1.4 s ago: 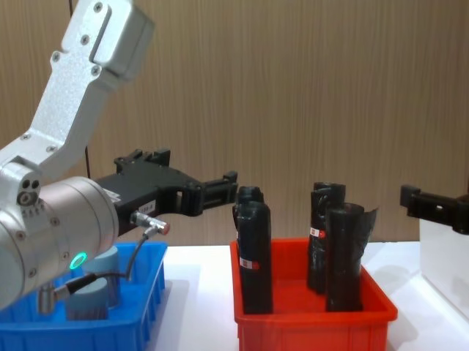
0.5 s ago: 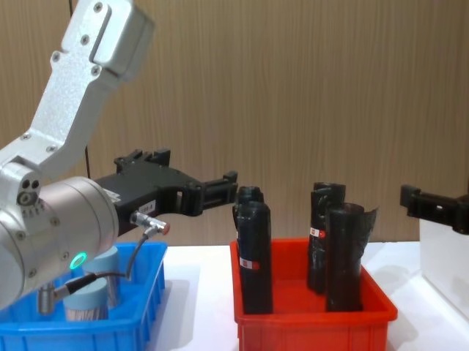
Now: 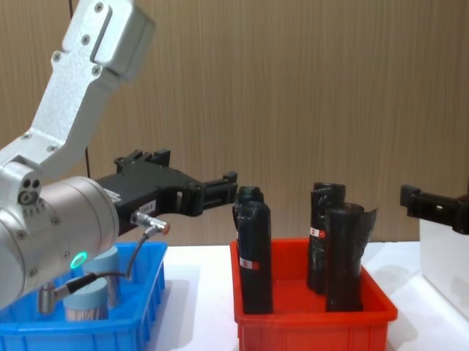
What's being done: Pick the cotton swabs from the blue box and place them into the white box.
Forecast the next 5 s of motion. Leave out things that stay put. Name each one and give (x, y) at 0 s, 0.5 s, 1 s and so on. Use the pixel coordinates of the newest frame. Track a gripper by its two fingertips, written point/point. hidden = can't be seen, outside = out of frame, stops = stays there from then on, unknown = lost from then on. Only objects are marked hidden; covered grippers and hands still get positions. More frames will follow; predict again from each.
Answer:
clear swab jar with blue lid: (86, 307) (86, 307) (86, 307) (86, 307) (86, 307) (88, 307) (90, 307) (93, 302) (102, 278) (128, 229) (178, 181)
left gripper: (233, 184)/(166, 157) (197, 195)/(131, 175) (161, 206)/(96, 192) (133, 224)/(70, 215) (116, 252)/(55, 245) (117, 265)/(65, 259) (119, 278)/(75, 273) (122, 282)/(84, 278) (128, 254)/(92, 248) (154, 203)/(118, 197) (202, 151)/(169, 148)

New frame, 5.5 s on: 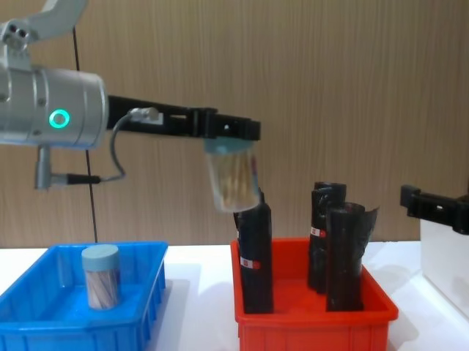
clear swab jar with blue lid: (232, 170) (276, 163) (286, 162) (296, 160) stops
left gripper: (257, 131)/(225, 131) (302, 122)/(269, 124) (314, 120)/(280, 122) (325, 118)/(291, 121) (331, 117)/(296, 120) stops
right gripper: (405, 196)/(468, 184) (405, 196)/(468, 184) (393, 198)/(455, 182) (381, 200)/(442, 181) (360, 201)/(417, 182) (327, 194)/(390, 181) (309, 186)/(371, 176) (290, 178)/(352, 171) (281, 178)/(340, 171) (282, 180)/(319, 175) (280, 181)/(310, 176)

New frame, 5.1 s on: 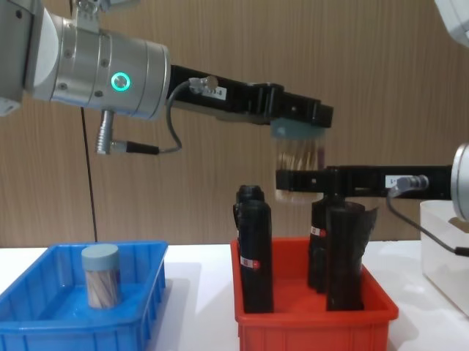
clear swab jar with blue lid: (299, 159) (306, 158) (319, 159) (358, 167) hidden hidden hidden hidden hidden hidden hidden
left gripper: (330, 117)/(295, 120) (338, 116)/(284, 121) (338, 116)/(284, 121) (338, 116)/(284, 121) (338, 116)/(284, 121) (338, 116)/(284, 121) (338, 116)/(284, 121) (338, 116)/(284, 121) (338, 116)/(284, 121) (316, 140)/(261, 135) (295, 164)/(238, 150)
right gripper: (279, 181)/(309, 176) (284, 178)/(314, 175) (298, 179)/(327, 176) (338, 188)/(368, 184) outside outside outside outside outside outside (446, 210)/(468, 197)

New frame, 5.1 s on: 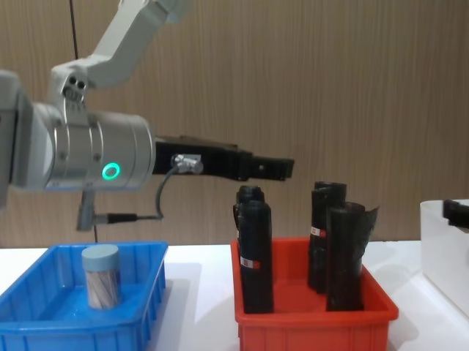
left gripper: (290, 169)/(234, 153) (265, 180)/(204, 158) (240, 185)/(173, 158) (233, 184)/(166, 157) stops
right gripper: (446, 210)/(468, 197) (412, 199)/(468, 186) (404, 196)/(468, 184) (404, 196)/(468, 184) (403, 203)/(468, 189) (387, 223)/(446, 209) (364, 229)/(420, 214) (348, 226)/(402, 213) (339, 223)/(389, 212) (333, 222)/(382, 213) (327, 221)/(371, 213)

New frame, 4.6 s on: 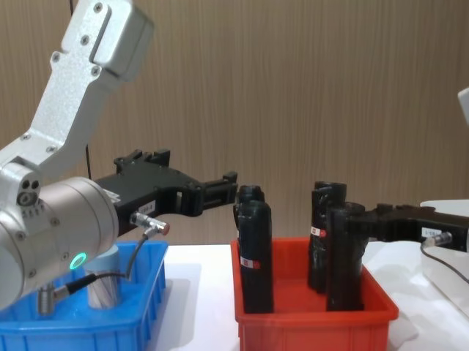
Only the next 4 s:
black garbage bag roll: (346, 260) (344, 259) (342, 259) (346, 237) (356, 186) (413, 134) hidden hidden hidden
right gripper: (332, 222)/(380, 213) (326, 221)/(368, 213) (320, 219)/(357, 212) (320, 197)/(354, 191) (331, 143)/(365, 137) (388, 88)/(421, 86) outside outside outside

